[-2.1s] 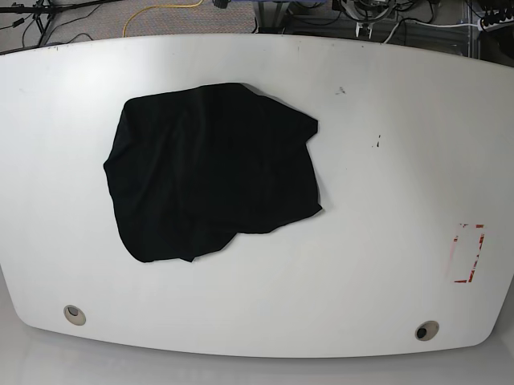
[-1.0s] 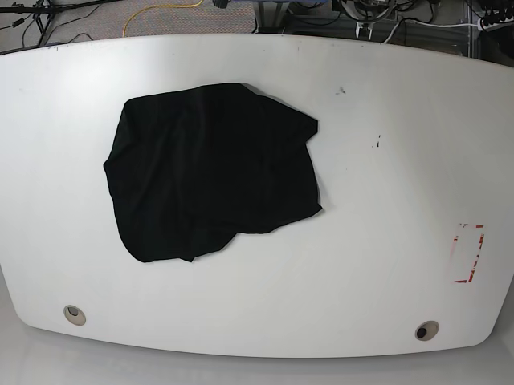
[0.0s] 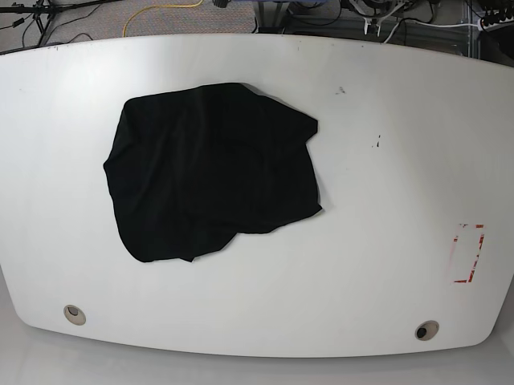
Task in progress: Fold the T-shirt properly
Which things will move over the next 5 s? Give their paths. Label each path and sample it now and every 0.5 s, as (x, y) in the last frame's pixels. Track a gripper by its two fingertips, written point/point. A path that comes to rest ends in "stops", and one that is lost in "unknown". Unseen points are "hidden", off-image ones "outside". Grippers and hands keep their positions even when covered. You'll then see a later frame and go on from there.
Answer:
robot's left gripper: (383, 17)/(356, 13) (385, 13)/(357, 7) (388, 3)/outside (410, 9)/(376, 0) (422, 11)/(385, 5) (429, 26)/(390, 20) (424, 67)/(384, 63) (397, 81)/(357, 70) (399, 92)/(348, 75) (395, 102)/(348, 86) (395, 106)/(348, 90)
robot's right gripper: outside outside outside outside outside (160, 10)/(152, 10) (159, 56)/(152, 56) (168, 91)/(142, 89) (165, 127)/(130, 125) (142, 163)/(107, 159) (133, 196)/(100, 192)

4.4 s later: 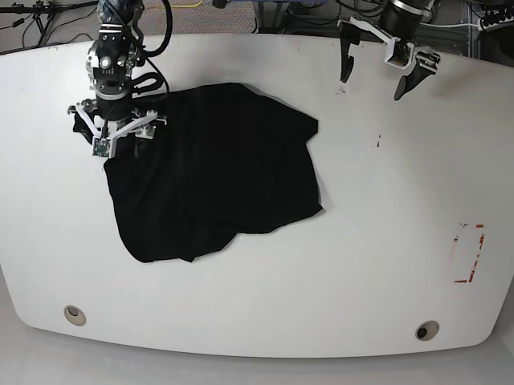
black T-shirt: (206, 169) (206, 169) (206, 169) (207, 169) (208, 169) (210, 169) (210, 168) (210, 165) (211, 163) stops
robot's left gripper: (395, 101)/(348, 85) (395, 106)/(348, 90) (395, 106)/(348, 90) (396, 107)/(349, 91) (397, 115)/(350, 100) (397, 133)/(350, 121) (378, 146)/(334, 139) (343, 153)/(301, 147) (326, 146)/(285, 134) (322, 141)/(285, 128) (323, 138)/(301, 130)
robot's right gripper: (139, 155)/(104, 150) (132, 189)/(98, 185) (124, 216)/(93, 212) (119, 230)/(90, 223) (132, 225)/(104, 218) (142, 224)/(121, 219) (132, 218)/(131, 218) (131, 213)/(130, 213) (131, 208)/(130, 208) (135, 209)/(134, 209) (139, 205)/(138, 205)

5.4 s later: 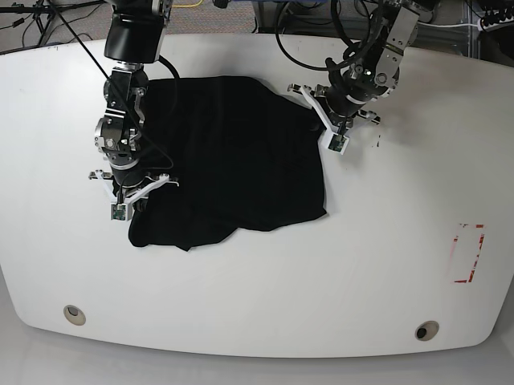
black T-shirt: (216, 162) (232, 160) (248, 172) (227, 183) (219, 201) (223, 203) (225, 200) stops
robot's left gripper: (315, 134)/(313, 133) (350, 157)/(348, 156) (406, 183)/(405, 183) (423, 231)/(423, 231) (439, 299)/(438, 299) (441, 250)/(404, 247) (405, 216)/(363, 213) (391, 206)/(353, 206) (361, 198)/(324, 196) (348, 208)/(312, 209) (324, 209)/(308, 209)
robot's right gripper: (141, 209)/(140, 209) (138, 206)/(137, 206) (131, 217)/(129, 217) (116, 269)/(115, 269) (143, 308)/(142, 308) (153, 291)/(152, 291) (158, 277)/(157, 277) (159, 267)/(158, 267) stops

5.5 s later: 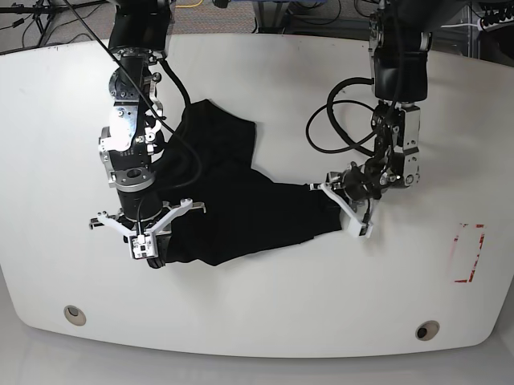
black T-shirt: (226, 199) (246, 194) (259, 189) (263, 221) (261, 299) (277, 355) (288, 352) (289, 317) (273, 266) (278, 225) (281, 202)
robot's left gripper: (326, 207)/(325, 207) (352, 216)/(352, 216) (375, 230)/(375, 230) (406, 309)/(405, 308) outside outside outside outside (454, 312)/(453, 312) (447, 223)/(446, 223) (445, 163)/(445, 163)
robot's right gripper: (159, 264)/(158, 264) (162, 246)/(161, 246) (148, 238)/(147, 238) (139, 290)/(137, 290) (103, 383)/(102, 383) outside outside (119, 362)/(118, 362) (140, 275)/(138, 276) (171, 209)/(170, 209) (188, 161)/(187, 161)

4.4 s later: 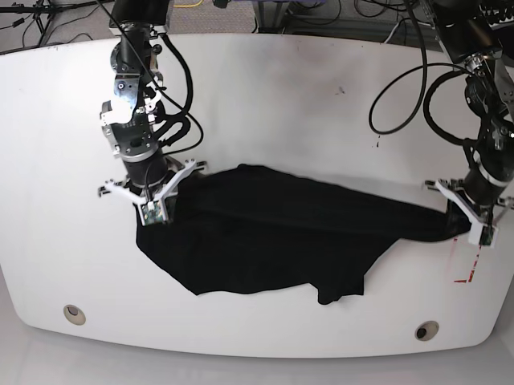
black T-shirt: (277, 229) (280, 206) (284, 184) (293, 167) (302, 159) (311, 155) (318, 152) stops
robot's left gripper: (449, 240)/(448, 240) (442, 175)/(442, 174) (459, 131)/(459, 131) (470, 110)/(470, 110) (482, 107)/(482, 107) (494, 113)/(493, 113) (505, 114)/(504, 114) (504, 115)/(504, 115) (506, 119)/(505, 119) stops
robot's right gripper: (166, 221)/(164, 222) (185, 170)/(184, 170) (198, 131)/(197, 131) (226, 102)/(211, 104) (226, 131)/(190, 136) (207, 206)/(173, 214) (201, 248)/(170, 256) (204, 255)/(175, 259) (214, 253)/(186, 255) (227, 250)/(203, 252) (218, 249)/(216, 249)

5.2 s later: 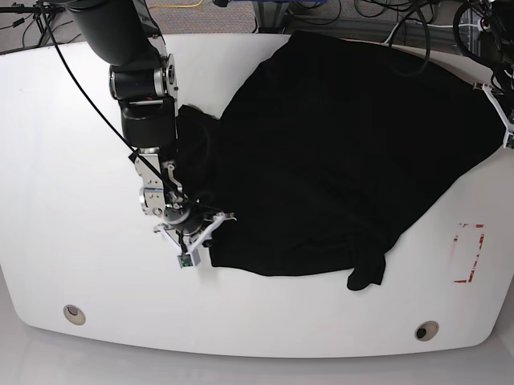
black T-shirt: (321, 150) (317, 187) (313, 223) (308, 266) (305, 321) (305, 325) (306, 267) (306, 209) (308, 161) (306, 156) (305, 152)
robot's left gripper: (509, 128)/(508, 127) (509, 153)/(508, 152) (512, 216)/(511, 216) outside outside outside outside outside (506, 130)/(505, 130) (508, 117)/(508, 117) (508, 112)/(507, 112)
robot's right gripper: (213, 245)/(211, 245) (185, 222)/(183, 223) (144, 261)/(142, 261) (114, 319)/(112, 319) outside outside (102, 272)/(100, 272) (127, 181)/(125, 182) (144, 141)/(142, 141) (146, 125)/(144, 125) (149, 114)/(147, 114)

